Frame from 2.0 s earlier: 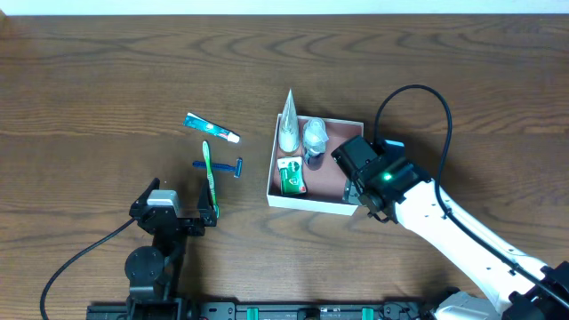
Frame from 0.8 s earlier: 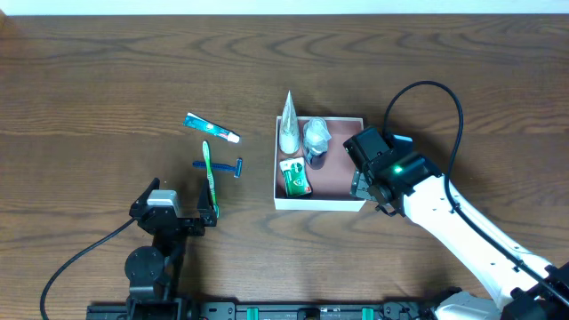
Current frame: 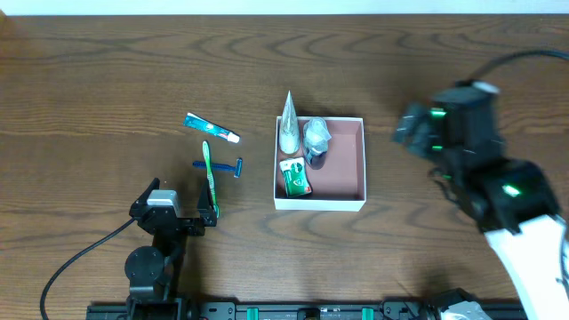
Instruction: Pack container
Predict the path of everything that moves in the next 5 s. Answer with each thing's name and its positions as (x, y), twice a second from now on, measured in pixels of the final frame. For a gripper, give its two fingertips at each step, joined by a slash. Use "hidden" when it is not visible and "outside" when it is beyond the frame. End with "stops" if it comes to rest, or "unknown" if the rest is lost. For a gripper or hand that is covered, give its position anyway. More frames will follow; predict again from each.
green and white toothbrush: (211, 180) (211, 180) (211, 180) (211, 180) (211, 180) (211, 180) (208, 180) (203, 180) (198, 159) (281, 140) (304, 146)
robot's left gripper: (159, 178)/(206, 180) (159, 178)/(206, 180) (161, 176)/(208, 179) (155, 171)/(202, 165) (184, 173)/(223, 166) (186, 185)/(223, 178) (195, 181)/(211, 178) (202, 178)/(204, 178) (199, 162)/(200, 162) (283, 138)/(284, 138) (357, 148)/(358, 148)
robot's right gripper: (404, 114)/(452, 134) (509, 116)/(551, 157) stops

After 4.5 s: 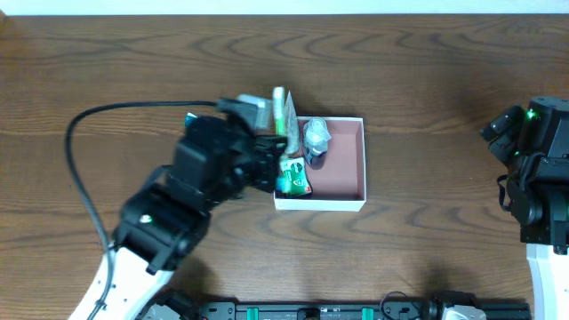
green and white toothbrush: (281, 140) (304, 146) (328, 152) (346, 156) (341, 153) hidden hidden hidden (333, 167) stops
robot's left gripper: (283, 138)/(284, 138) (357, 148)/(358, 148) (353, 150)/(354, 150) (349, 152)/(351, 153) (344, 148)/(346, 149) (340, 146)/(349, 149) (346, 138)/(356, 142) (227, 141)/(247, 140) (194, 106)/(214, 96) (212, 134)/(227, 122) (215, 138)/(229, 126)

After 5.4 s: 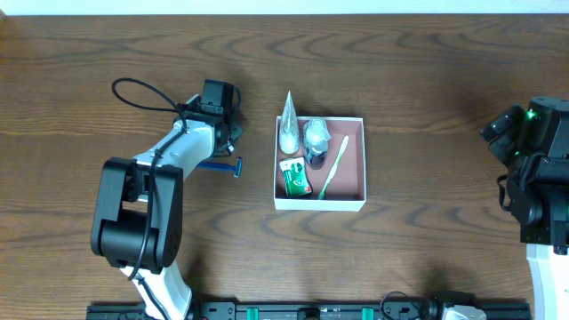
small toothpaste tube: (212, 131) (210, 135) (259, 140) (308, 145) (357, 149) (345, 143) (341, 143) hidden hidden hidden hidden
robot's left gripper: (219, 139)/(224, 135) (216, 146)/(222, 143) (224, 111)/(233, 110) (320, 144)/(328, 147) (349, 164)/(354, 166) (337, 157)/(342, 158) (340, 159)/(345, 160) (339, 163)/(344, 163) (336, 169)/(345, 168) (338, 166)/(349, 166) (364, 162)/(376, 166)

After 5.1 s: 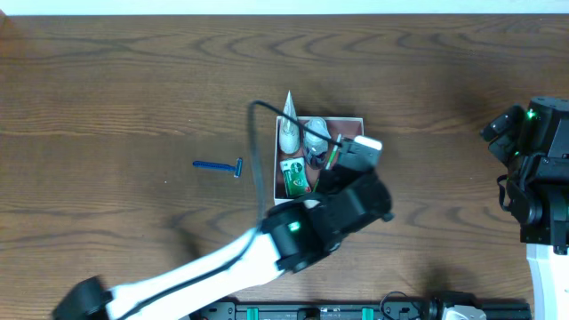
blue razor: (219, 166) (219, 166) hidden hidden hidden hidden hidden hidden hidden (357, 144) hidden
robot's left gripper: (362, 163)/(375, 168) (246, 158)/(269, 161) (205, 154)/(222, 141) (220, 166)/(230, 149) (222, 169)/(231, 152) (221, 175)/(229, 157) (225, 171)/(225, 169) (222, 168)/(223, 167) (203, 115)/(204, 115) (314, 148)/(315, 148) (357, 162)/(358, 162)

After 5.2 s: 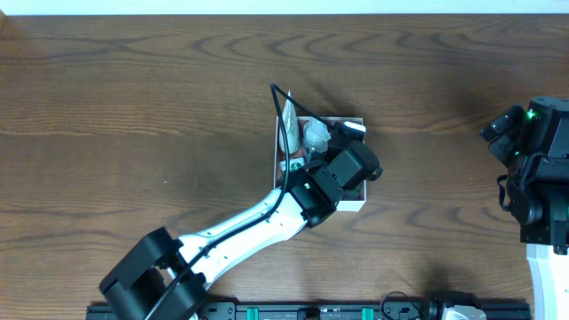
robot's left gripper: (349, 158)/(350, 159) (348, 152)/(349, 153) (348, 155)/(349, 155) (346, 153)/(356, 155) (350, 155)/(362, 158) (345, 169)/(388, 203) (258, 199)/(302, 238) (191, 203)/(243, 232) (174, 163)/(228, 165) (173, 150)/(223, 162) (172, 167)/(220, 180)

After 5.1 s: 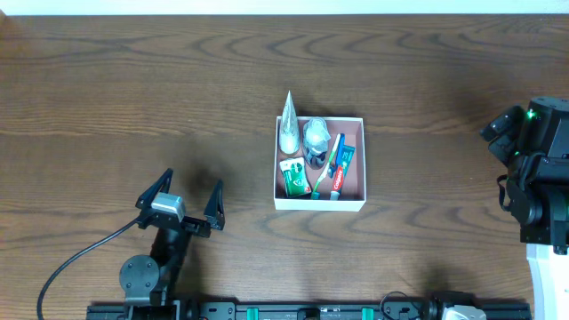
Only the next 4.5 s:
robot's right gripper: (510, 117)/(552, 157) (510, 117)/(552, 157) (510, 117)/(552, 157) (510, 117)/(552, 157) (515, 121)/(557, 164) (522, 134)/(554, 167) (456, 160)/(506, 171) (429, 172)/(479, 175) (421, 178)/(472, 178) (421, 179)/(471, 177)

